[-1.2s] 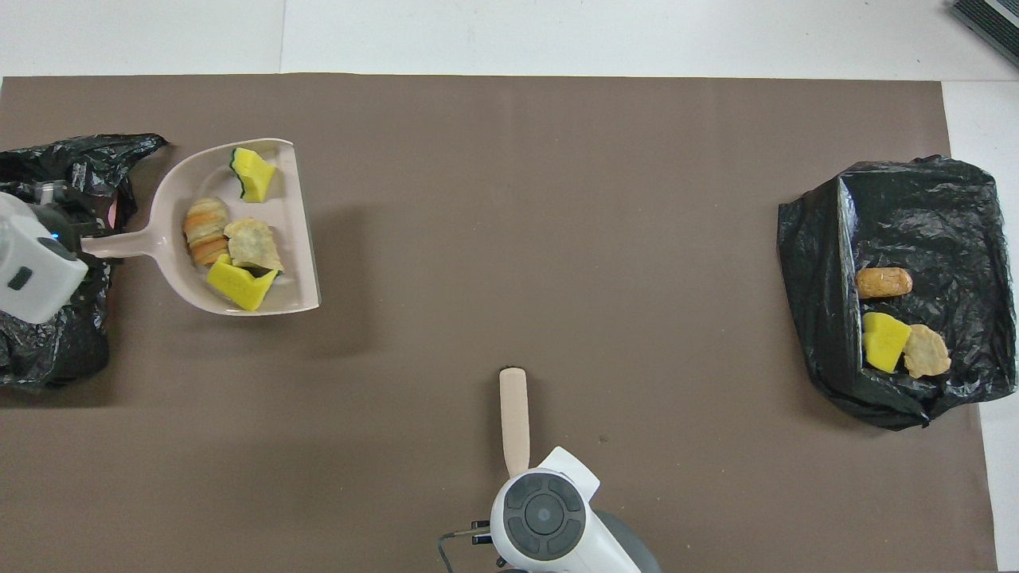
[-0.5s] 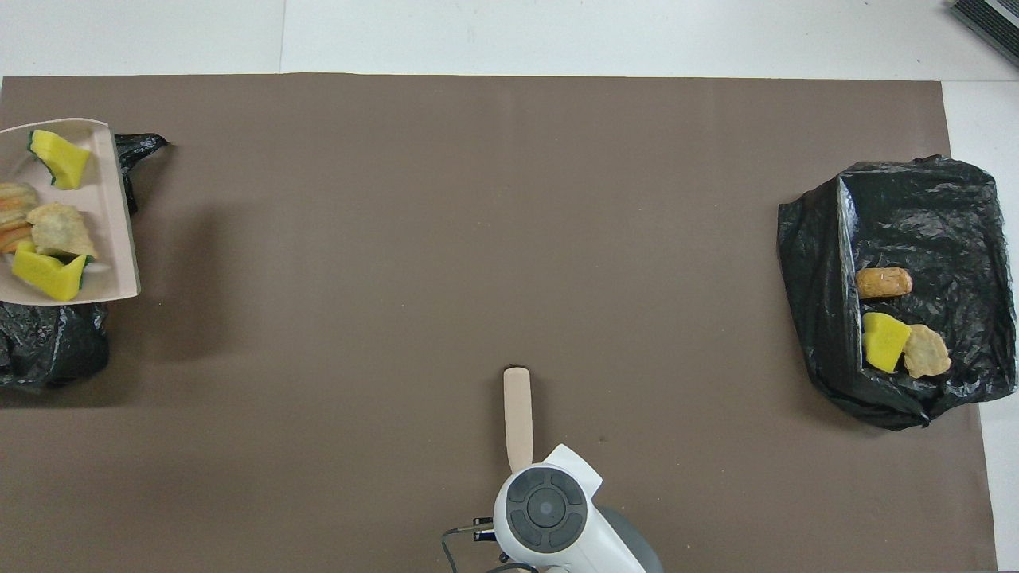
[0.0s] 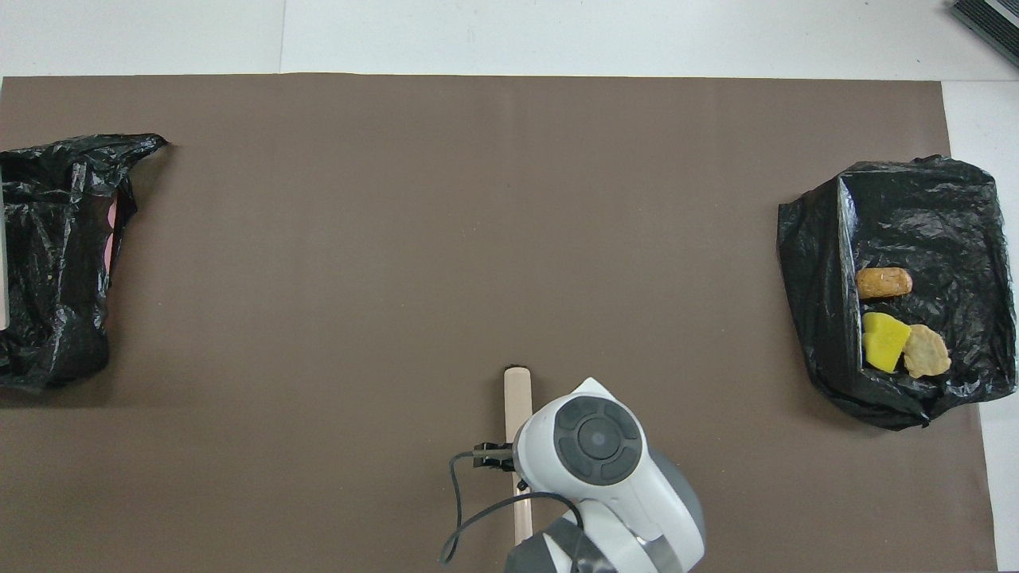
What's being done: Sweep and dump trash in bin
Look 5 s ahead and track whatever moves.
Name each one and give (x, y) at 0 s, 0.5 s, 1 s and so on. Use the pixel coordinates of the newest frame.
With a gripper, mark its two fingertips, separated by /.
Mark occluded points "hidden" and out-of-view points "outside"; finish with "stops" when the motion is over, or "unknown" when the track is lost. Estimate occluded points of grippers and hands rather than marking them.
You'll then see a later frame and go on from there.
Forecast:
beige dustpan: (2, 263) hidden hidden hidden hidden (162, 193) (247, 188) (366, 194) (445, 200) (485, 200) (508, 206)
robot's left gripper: outside outside outside outside outside outside (173, 255)/(158, 238) (343, 275)/(323, 266) (437, 280)/(416, 276) (492, 271)/(472, 269) (514, 269)/(494, 268)
robot's right gripper: (558, 465)/(496, 463) (661, 339)/(595, 330) (745, 290)/(671, 283) (848, 278)/(765, 268) outside/(932, 293) outside/(944, 314) stops

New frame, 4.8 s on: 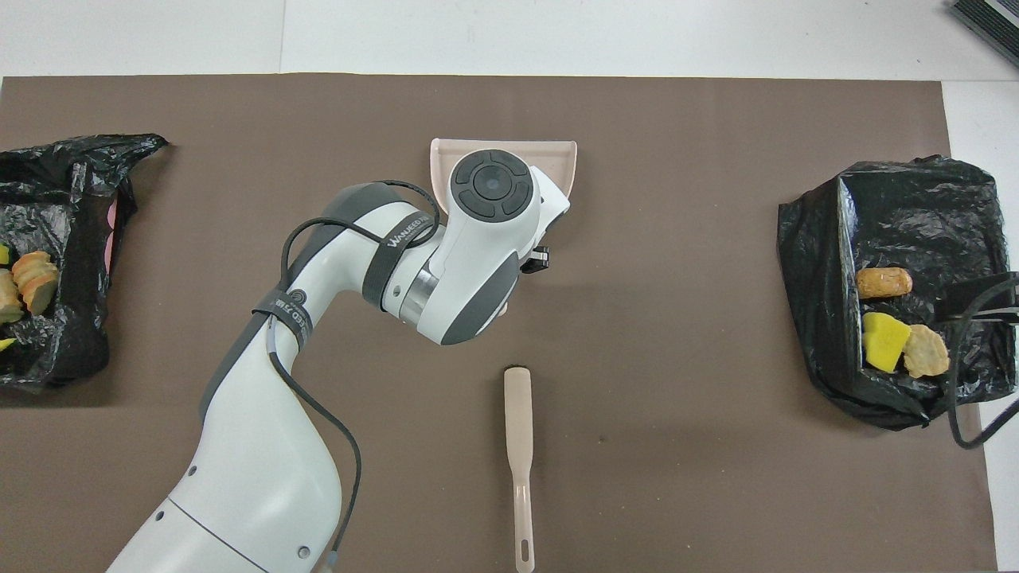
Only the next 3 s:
beige dustpan: (503, 204) (516, 209) (524, 213) stops
robot's left gripper: (509, 267)/(489, 266) (516, 271)/(496, 270) (532, 281)/(512, 280) (537, 277)/(499, 275) (470, 248)/(403, 248) (291, 264)/(208, 254) (117, 301)/(19, 286)

